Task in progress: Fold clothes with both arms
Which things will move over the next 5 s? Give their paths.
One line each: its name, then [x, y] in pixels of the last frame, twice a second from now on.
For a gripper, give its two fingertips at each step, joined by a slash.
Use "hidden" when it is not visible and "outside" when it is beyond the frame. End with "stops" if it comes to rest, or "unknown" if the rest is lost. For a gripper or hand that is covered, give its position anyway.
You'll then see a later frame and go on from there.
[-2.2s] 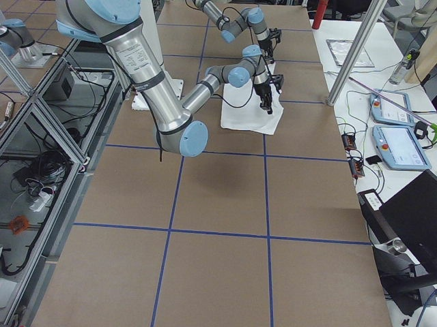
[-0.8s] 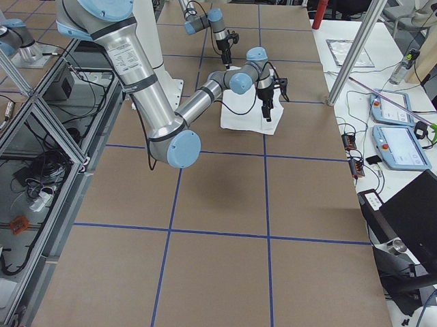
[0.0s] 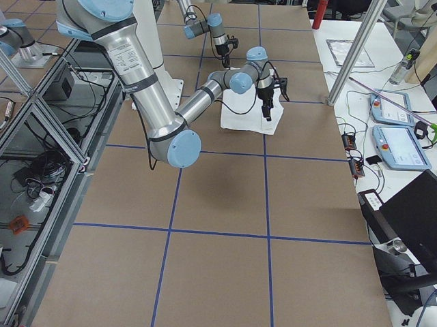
white cloth garment: [251, 99] [253, 90] [258, 82] [270, 78] [274, 77] [273, 77] [273, 78] [273, 78] [273, 78] [273, 78] [266, 83]
robot's left gripper: [229, 72]/[229, 74] [237, 64]/[237, 64] [262, 48]/[262, 48] [289, 53]/[289, 54] [295, 52]/[295, 56] [289, 44]/[286, 52] [287, 43]/[284, 51] stops
robot's right gripper: [271, 109]/[269, 121] [271, 109]/[269, 121] [269, 105]/[267, 117] [260, 97]/[257, 109] [255, 90]/[250, 102] [253, 85]/[245, 95] [253, 83]/[245, 92] [250, 87]/[244, 95] [248, 90]/[243, 97] [246, 93]/[245, 95] [244, 92]/[244, 92]

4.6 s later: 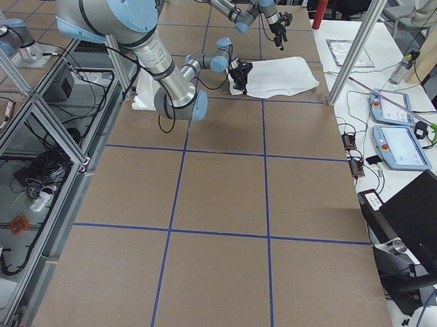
white cloth garment: [273, 78] [264, 84] [255, 90] [250, 93] [247, 96] stops
robot's right gripper: [246, 93]/[245, 94] [242, 93]/[242, 93] [223, 100]/[223, 100] [219, 100]/[217, 103] [233, 90]/[228, 99] [245, 92]/[240, 100] [246, 99]/[241, 105] [244, 100]/[240, 106] [243, 103]/[239, 108] [241, 106]/[239, 110] [238, 113]/[237, 115]

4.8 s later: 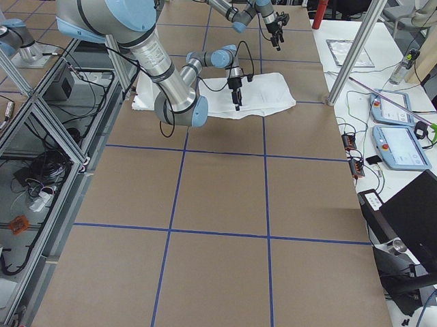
robot's right gripper: [240, 108]/[238, 111] [237, 122]/[235, 124] [239, 110]/[237, 115] [234, 96]/[234, 103] [219, 101]/[220, 104] [210, 106]/[211, 107] [213, 104]/[214, 106] [214, 103]/[217, 107] [214, 106]/[217, 109] [214, 105]/[214, 105] [215, 110]/[215, 110]

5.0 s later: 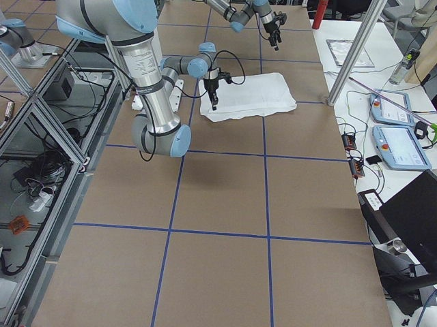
robot's left gripper: [279, 44]/[277, 51] [279, 44]/[276, 51] [272, 42]/[268, 48] [244, 51]/[240, 53] [218, 68]/[217, 72] [205, 75]/[204, 81] [202, 79]/[201, 84] [202, 81]/[201, 85] [203, 83]/[203, 83] [210, 76]/[210, 76] [211, 75]/[211, 75]
robot's right gripper: [214, 110]/[214, 110] [211, 115]/[211, 116] [231, 98]/[230, 108] [235, 105]/[235, 120] [234, 112]/[234, 127] [234, 112]/[234, 127] [234, 112]/[234, 127] [234, 112]/[234, 127] [235, 112]/[234, 127] [232, 110]/[226, 124] [216, 98]/[207, 107]

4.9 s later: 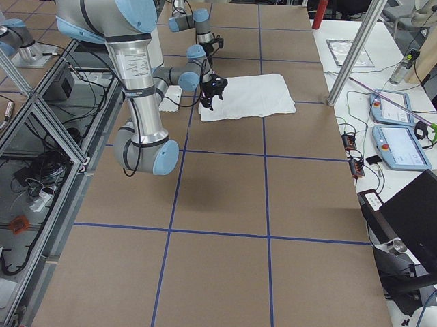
white cloth garment: [247, 97] [247, 97] [247, 97] [247, 97] [247, 97] [247, 97] [243, 96] [238, 96] [233, 95] [235, 96] [242, 97]
robot's left gripper: [211, 75]/[211, 75] [212, 75]/[211, 75] [212, 74]/[212, 74] [211, 74]/[211, 74] [211, 74]/[211, 74] [211, 74]/[211, 74] [211, 74]/[211, 74] [209, 64]/[208, 64] [204, 54]/[204, 54] [223, 59]/[223, 59] [249, 64]/[249, 64]
robot's right gripper: [220, 100]/[211, 110] [210, 99]/[199, 107] [207, 103]/[195, 110] [208, 105]/[197, 112] [209, 106]/[199, 113] [210, 106]/[203, 112] [212, 106]/[211, 107] [208, 95]/[207, 96] [199, 86]/[198, 87] [219, 88]/[218, 89] [249, 94]/[248, 95]

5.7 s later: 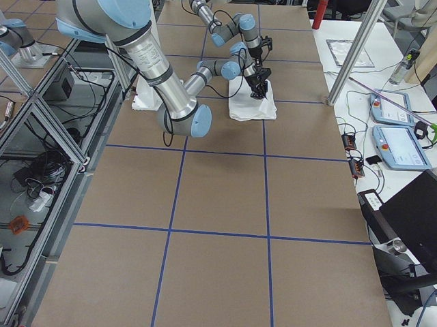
robot's left gripper: [262, 73]/[262, 74] [264, 63]/[262, 71] [263, 49]/[259, 56] [263, 14]/[256, 20] outside/[249, 1] outside outside outside stops
robot's right gripper: [268, 101]/[267, 103] [268, 92]/[261, 101] [272, 102]/[267, 112] [282, 142]/[285, 157] [257, 200]/[261, 221] [243, 211]/[244, 236] [235, 213]/[234, 237] [234, 214]/[233, 239] [233, 215]/[232, 239] [235, 215]/[234, 240] [227, 219]/[227, 244]

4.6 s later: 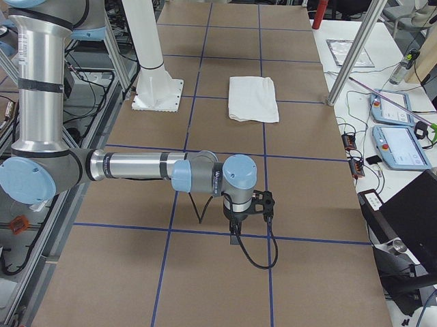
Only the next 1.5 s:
robot's right gripper: [235, 215]/[234, 240] [226, 219]/[225, 244] stops

